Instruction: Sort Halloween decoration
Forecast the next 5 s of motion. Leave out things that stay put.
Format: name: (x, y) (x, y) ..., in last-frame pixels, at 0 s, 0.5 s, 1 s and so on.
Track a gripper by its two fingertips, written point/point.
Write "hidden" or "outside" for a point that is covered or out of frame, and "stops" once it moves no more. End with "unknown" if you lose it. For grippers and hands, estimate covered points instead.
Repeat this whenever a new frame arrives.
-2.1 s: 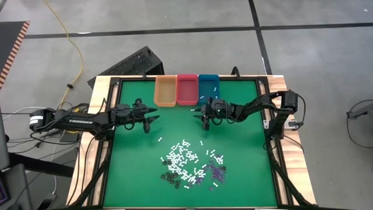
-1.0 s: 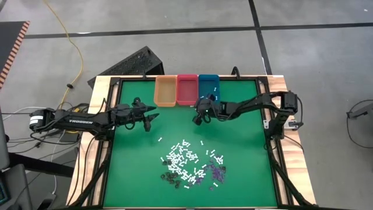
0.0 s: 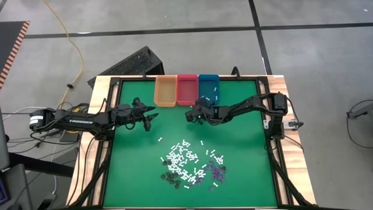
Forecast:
white toy bone: (191, 107) hidden hidden hidden hidden hidden hidden (192, 142) stops
robot's right gripper: (194, 106)/(194, 106) (191, 104)/(191, 104) (191, 106)/(191, 106) (192, 105)/(192, 105) (189, 116)/(189, 116) (179, 132)/(180, 130) (188, 147)/(188, 143) (200, 143)/(202, 137) (200, 143)/(203, 137) (203, 142)/(206, 136) (202, 140)/(204, 135)

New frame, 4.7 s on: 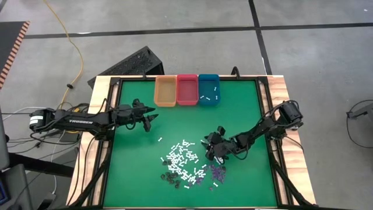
white toy bone: (202, 141) (201, 139) (201, 138) (200, 137) (202, 112) (206, 102) (211, 95) (213, 90) stops
robot's right gripper: (203, 140)/(205, 135) (203, 139)/(204, 136) (205, 138)/(205, 138) (201, 136)/(202, 136) (203, 111)/(203, 111) (213, 91)/(214, 90) (210, 107)/(211, 104) (221, 142)/(223, 140) (217, 154)/(220, 150) (218, 155)/(222, 150) (220, 155)/(223, 150)

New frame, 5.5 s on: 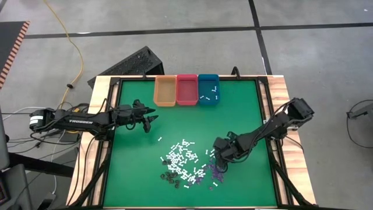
purple toy spider: (216, 167) (216, 167) hidden hidden hidden hidden hidden hidden hidden (194, 94) (194, 94)
robot's left gripper: (156, 111)/(158, 116) (156, 111)/(158, 116) (156, 111)/(158, 116) (155, 111)/(158, 116) (155, 111)/(158, 116) (156, 111)/(158, 115) (156, 110)/(158, 115) (156, 111)/(158, 116) (161, 126)/(160, 132) (162, 133)/(160, 140) (161, 133)/(161, 140)
robot's right gripper: (218, 153)/(221, 148) (216, 154)/(218, 147) (216, 155)/(217, 148) (217, 151)/(217, 151) (217, 148)/(217, 148) (209, 129)/(209, 129) (192, 98)/(192, 98) (189, 88)/(190, 86) (188, 90)/(191, 84) (215, 132)/(216, 126) (221, 162)/(222, 157)

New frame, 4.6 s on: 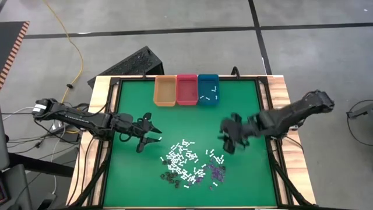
robot's right gripper: (219, 140)/(220, 135) (222, 166)/(224, 161) (223, 171)/(224, 165) (222, 170)/(224, 163) (222, 171)/(223, 165) (222, 169)/(223, 165) (221, 170)/(222, 167) (213, 165)/(213, 161) (191, 136)/(191, 133) (176, 109)/(177, 105) (166, 95)/(167, 92)

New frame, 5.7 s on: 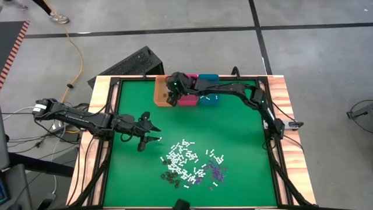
robot's left gripper: (160, 131)/(160, 138) (160, 131)/(160, 138) (160, 131)/(160, 138) (161, 131)/(160, 138) (162, 127)/(162, 134) (161, 124)/(162, 130) (161, 122)/(162, 128) stops
robot's right gripper: (168, 92)/(172, 86) (194, 101)/(195, 94) (222, 137)/(225, 131) (213, 152)/(215, 146) (212, 150)/(213, 144) (213, 149)/(213, 143) (213, 152)/(212, 145) (209, 155)/(208, 148) (212, 150)/(212, 148) (209, 143)/(209, 142) (209, 132)/(209, 131)

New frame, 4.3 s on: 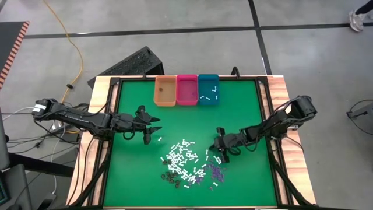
white toy bone: (210, 149) (210, 147) (210, 146) (210, 146) (209, 144) (207, 140) (205, 137) stops
robot's right gripper: (210, 147)/(210, 146) (207, 134)/(207, 134) (210, 143)/(210, 139) (211, 149)/(210, 141) (211, 146)/(211, 145) (209, 141)/(209, 140) (207, 116)/(207, 116) (200, 126)/(201, 121) (205, 132)/(208, 128) (200, 138)/(205, 132) (205, 136)/(208, 133)

